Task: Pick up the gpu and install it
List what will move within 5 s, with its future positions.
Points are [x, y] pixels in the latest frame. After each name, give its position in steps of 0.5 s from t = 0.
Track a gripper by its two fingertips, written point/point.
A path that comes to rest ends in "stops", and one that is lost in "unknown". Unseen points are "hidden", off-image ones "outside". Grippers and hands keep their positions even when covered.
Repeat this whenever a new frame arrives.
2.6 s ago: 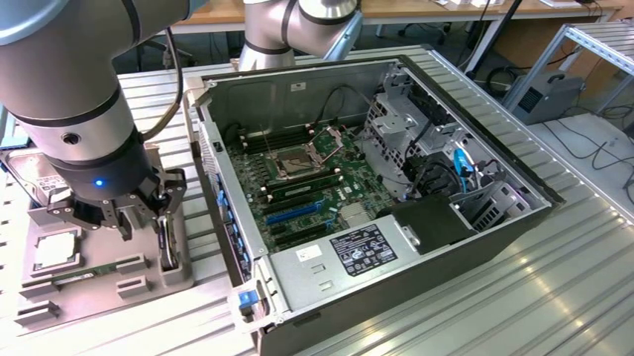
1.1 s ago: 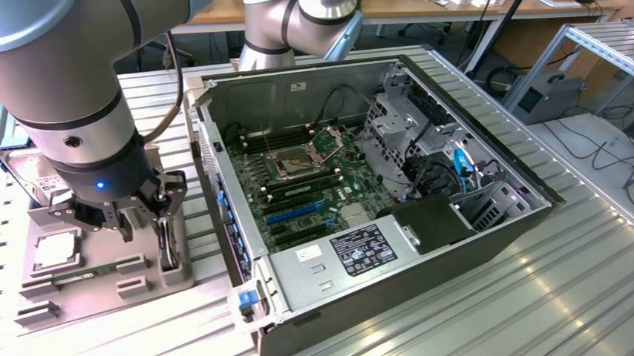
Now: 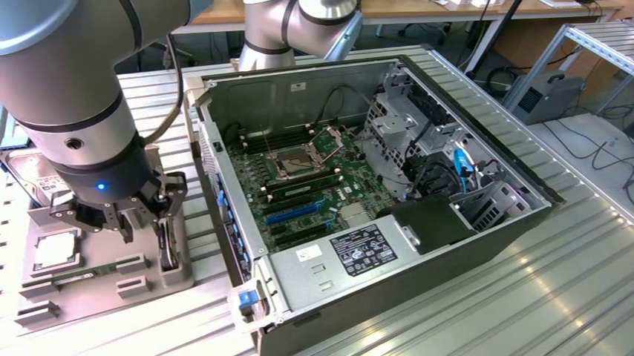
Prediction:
gripper: [159, 230]/[133, 236] [159, 231]/[133, 237] [160, 231]/[134, 237] [160, 232]/[134, 238] [160, 232]/[134, 238] [161, 233]/[135, 239] [160, 231]/[134, 237] [163, 228]/[137, 233] [174, 222]/[148, 228] [172, 214]/[147, 220] [173, 211]/[148, 215]

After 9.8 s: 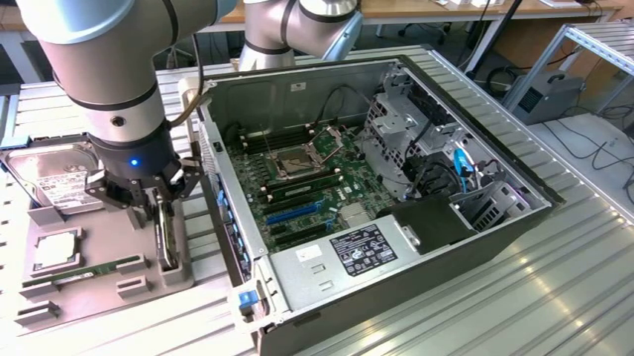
green graphics card: [162, 226] [164, 226] [164, 226] [164, 226] [163, 224] [161, 217] [158, 211] [155, 205] [153, 200] stops
gripper: [173, 211]/[151, 216] [169, 212]/[156, 215] [169, 212]/[156, 215] [169, 212]/[156, 215] [169, 212]/[156, 214] [166, 203]/[152, 205] [161, 190]/[147, 193] [160, 186]/[146, 189] [159, 185]/[145, 187] stops

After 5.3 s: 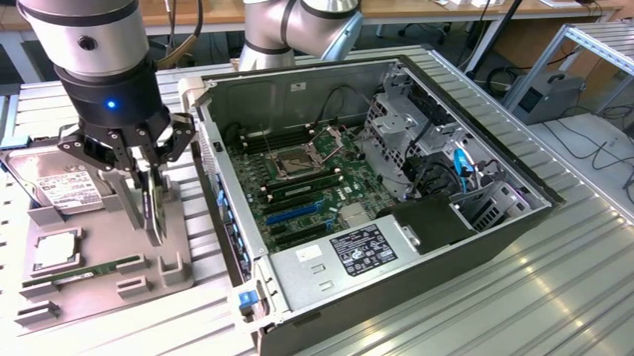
green graphics card: [152, 197] [151, 195] [150, 194] [150, 192] [149, 191] [149, 189] [148, 188] [148, 187] [148, 185] stops
gripper: [158, 181]/[143, 183] [157, 179]/[143, 181] [157, 177]/[142, 179] [156, 175]/[141, 178] [156, 174]/[141, 176] [155, 173]/[140, 175] [155, 171]/[140, 173] [154, 170]/[139, 172] [154, 168]/[139, 171] stops

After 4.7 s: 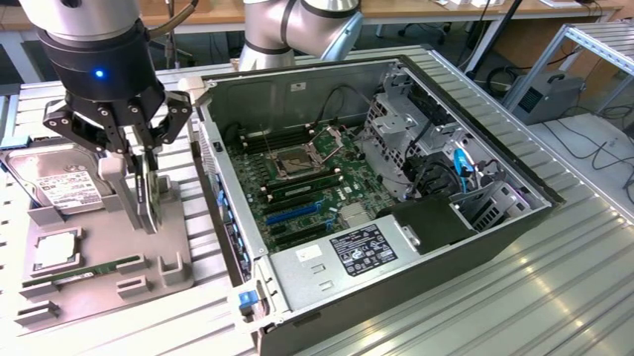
green graphics card: [147, 182] [146, 180] [145, 179] [145, 176] [144, 174] [144, 172] [143, 169] [142, 166] [141, 164] stops
gripper: [153, 166]/[137, 168] [152, 164]/[137, 166] [152, 161]/[136, 164] [151, 160]/[135, 162] [150, 158]/[134, 160] [150, 156]/[134, 158] [148, 152]/[132, 154] [147, 149]/[131, 152] [147, 147]/[130, 150] stops

